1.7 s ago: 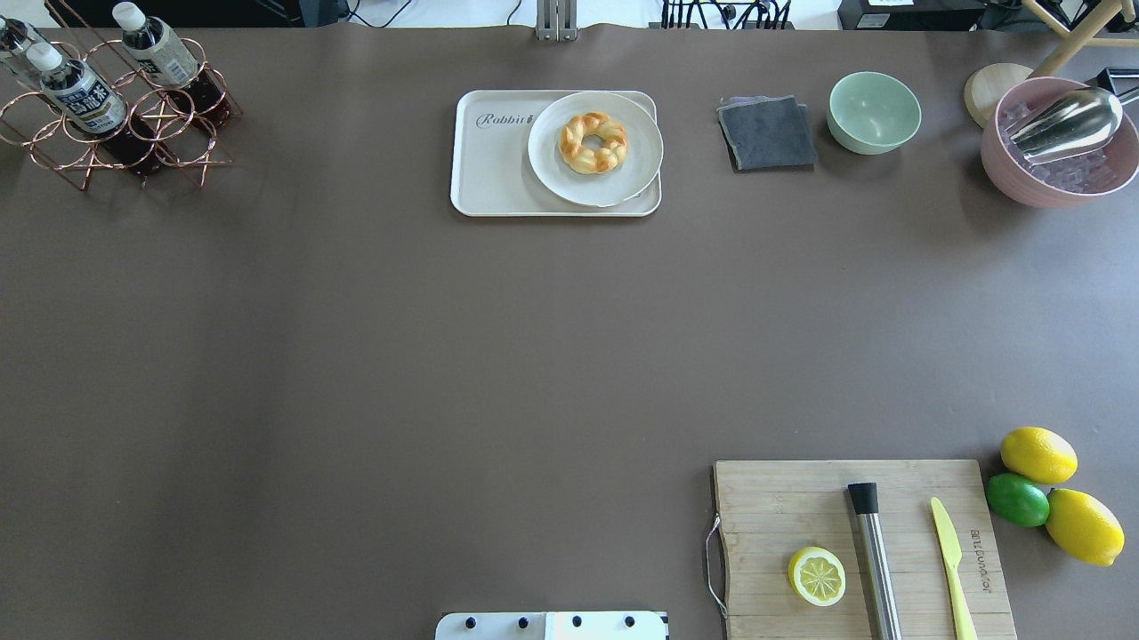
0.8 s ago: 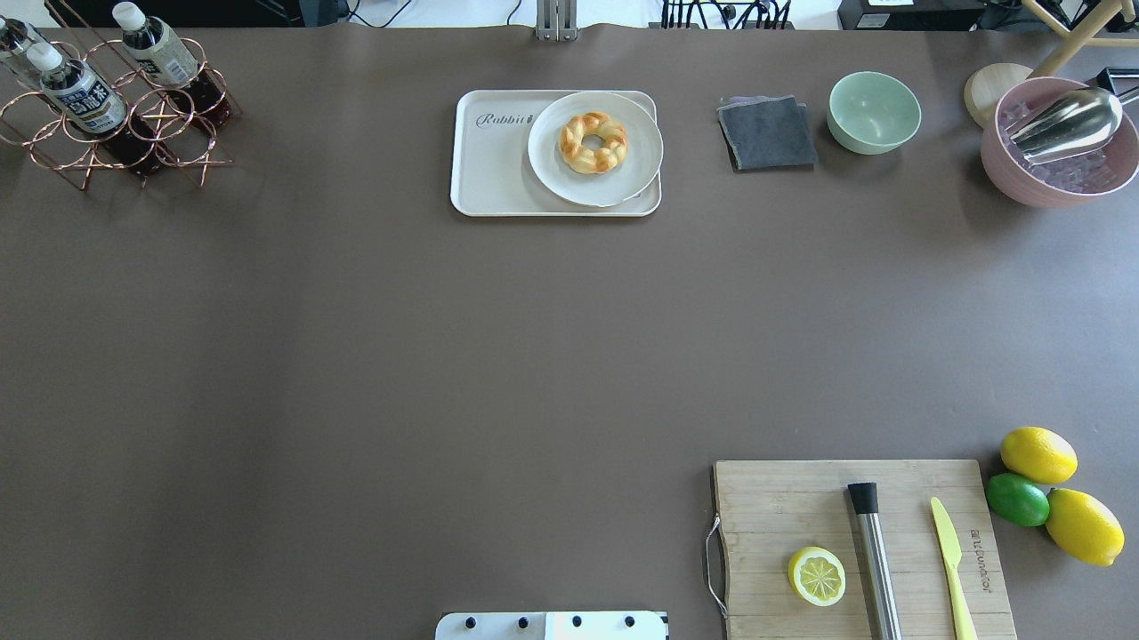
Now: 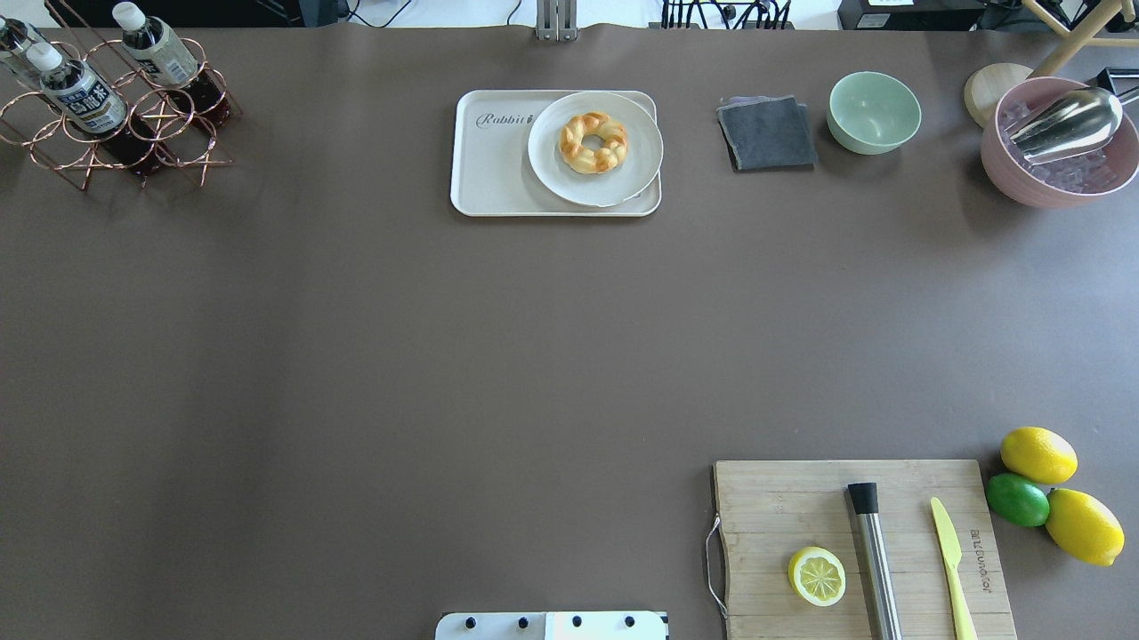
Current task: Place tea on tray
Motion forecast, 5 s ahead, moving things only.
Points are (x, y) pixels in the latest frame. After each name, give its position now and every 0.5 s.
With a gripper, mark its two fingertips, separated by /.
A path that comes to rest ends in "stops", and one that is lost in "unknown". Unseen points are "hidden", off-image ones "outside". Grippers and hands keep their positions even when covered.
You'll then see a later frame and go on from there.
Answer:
robot's left gripper: outside outside outside outside outside outside outside outside outside outside outside/(8, 148)

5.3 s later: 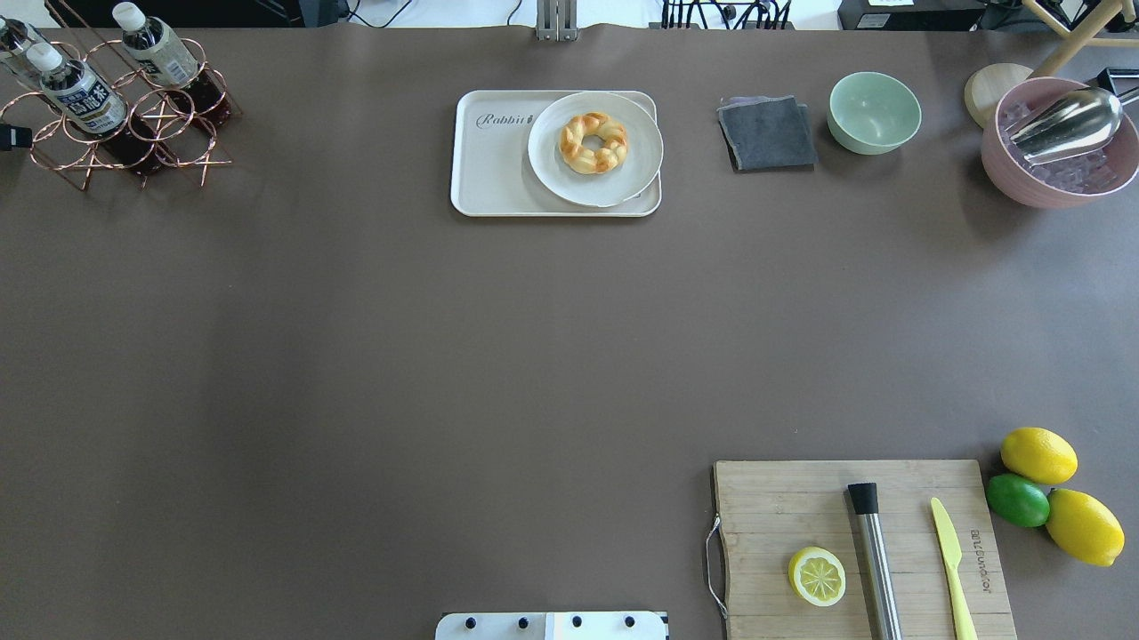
dark tea bottle with white cap: (100, 114) (100, 114) (100, 114) (100, 114) (100, 114) (100, 114) (100, 114) (100, 114) (100, 114) (95, 106) (82, 91)
robot's left gripper: outside/(24, 137) outside/(39, 104) outside/(52, 67) outside/(67, 48) (5, 41)/(70, 52) (23, 43)/(68, 51) (24, 46)/(70, 54) (29, 54)/(71, 62) (39, 58)/(65, 62) (32, 48)/(57, 52) (8, 32)/(34, 35)

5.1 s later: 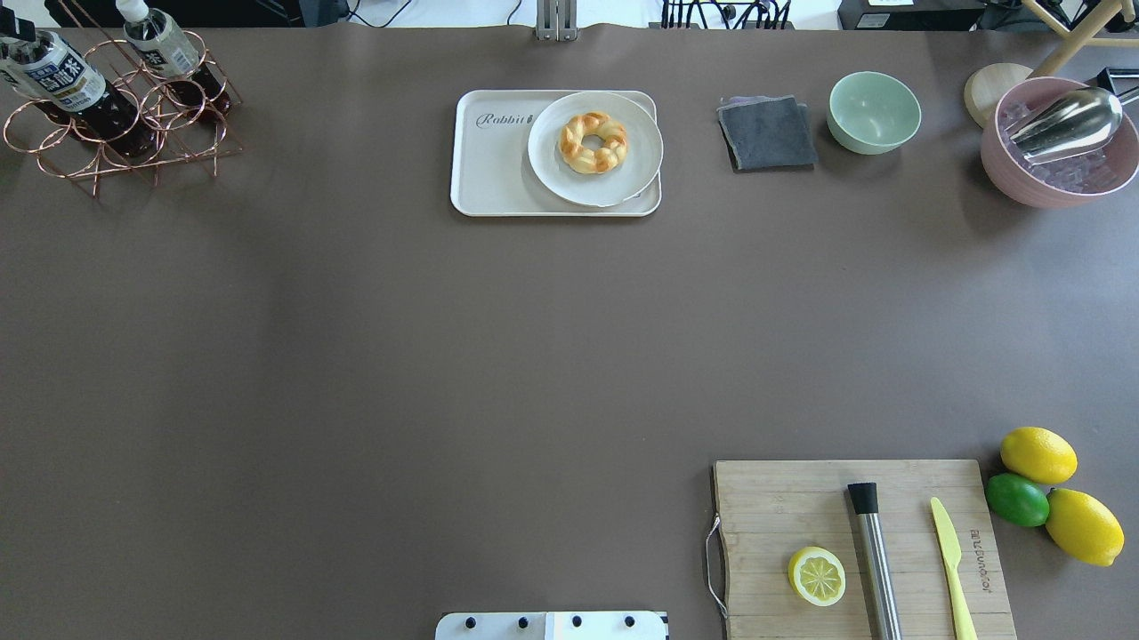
dark tea bottle with white cap: (80, 89) (72, 80) (64, 70) (54, 54) (53, 30) (124, 40) (277, 103) (403, 176) (469, 226) hidden hidden
robot's left gripper: (6, 29)/(31, 32) outside/(17, 14) outside outside outside outside (231, 40)/(266, 36) (373, 146)/(407, 140) (471, 214)/(503, 206) (532, 240)/(564, 232) (541, 247)/(573, 240)

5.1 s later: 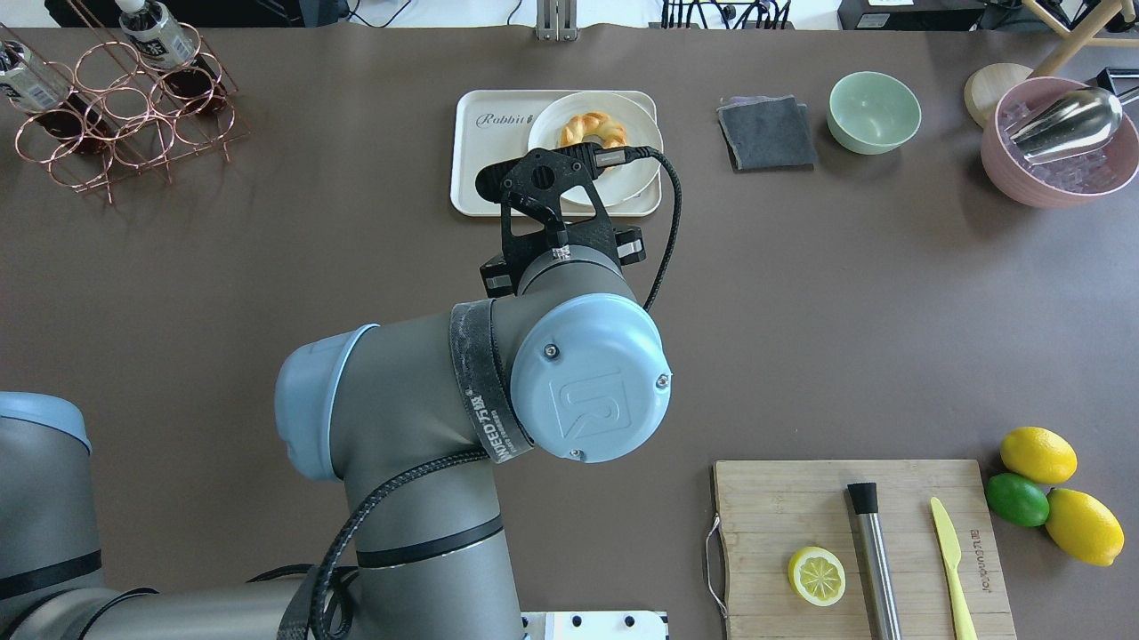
robot's left gripper: (541, 247)/(572, 240) (555, 255)/(586, 251) (562, 262)/(593, 260) (565, 268)/(595, 265) (565, 275)/(595, 273) (564, 283)/(594, 281) (558, 286)/(587, 284) (556, 288)/(589, 285) (533, 294)/(610, 287) (536, 288)/(616, 281) (532, 257)/(618, 255)

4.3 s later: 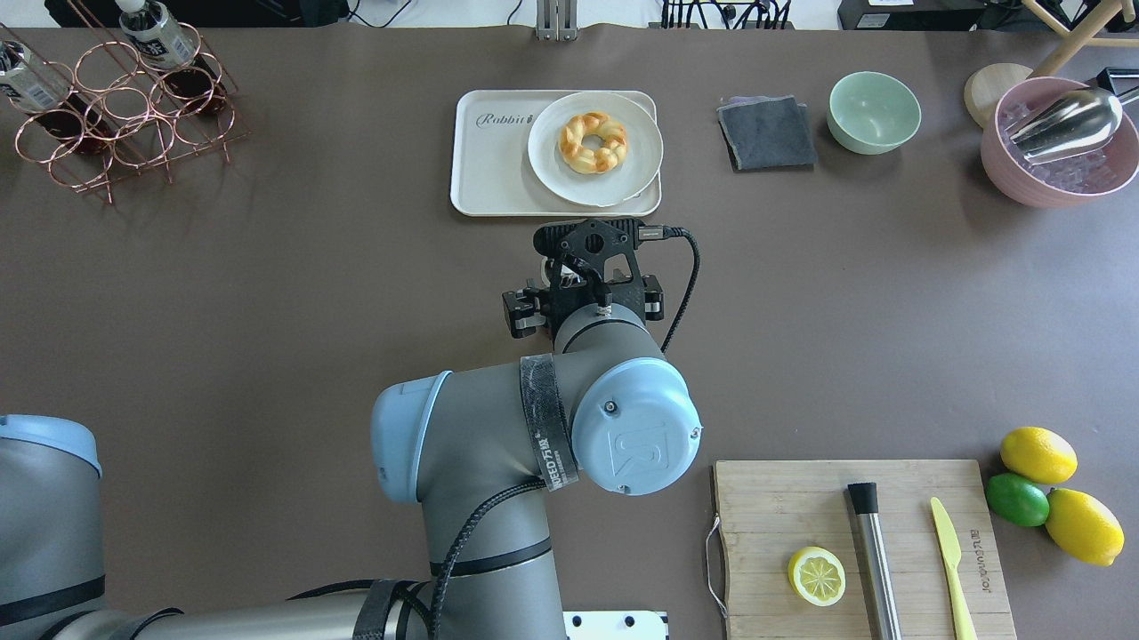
robot's left gripper: (533, 293)/(611, 286) (538, 275)/(621, 271) (505, 209)/(593, 209) (381, 125)/(472, 132) (140, 57)/(240, 74) outside outside outside outside outside outside
robot's right gripper: outside outside outside outside (981, 153)/(1046, 170) (799, 151)/(867, 177) (646, 199)/(725, 227) (562, 272)/(652, 287) (533, 264)/(619, 276) (532, 233)/(613, 245) (518, 256)/(595, 267)

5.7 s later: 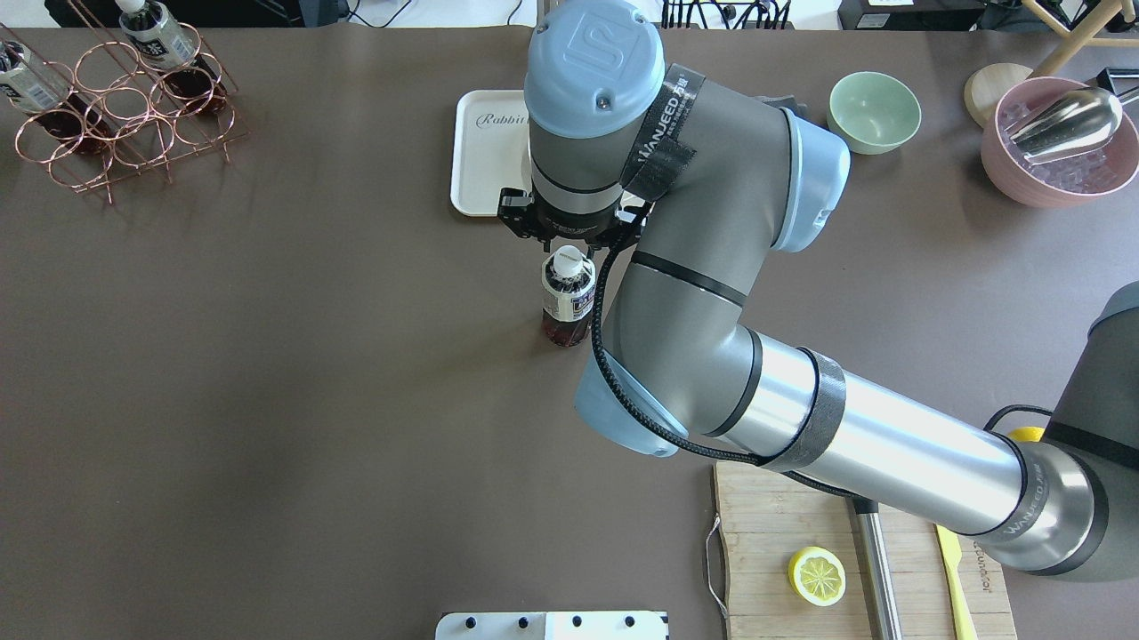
dark tea bottle with white cap: (568, 297) (568, 297) (568, 297) hidden hidden hidden hidden (502, 124) (501, 123) stops
robot's right gripper: (549, 244)/(588, 250) (538, 252)/(598, 259) (536, 262)/(596, 269) (553, 263)/(581, 266) (566, 230)/(595, 235) (529, 174)/(559, 177) (494, 101)/(522, 103) (481, 74)/(507, 76) (474, 71)/(500, 72) stops

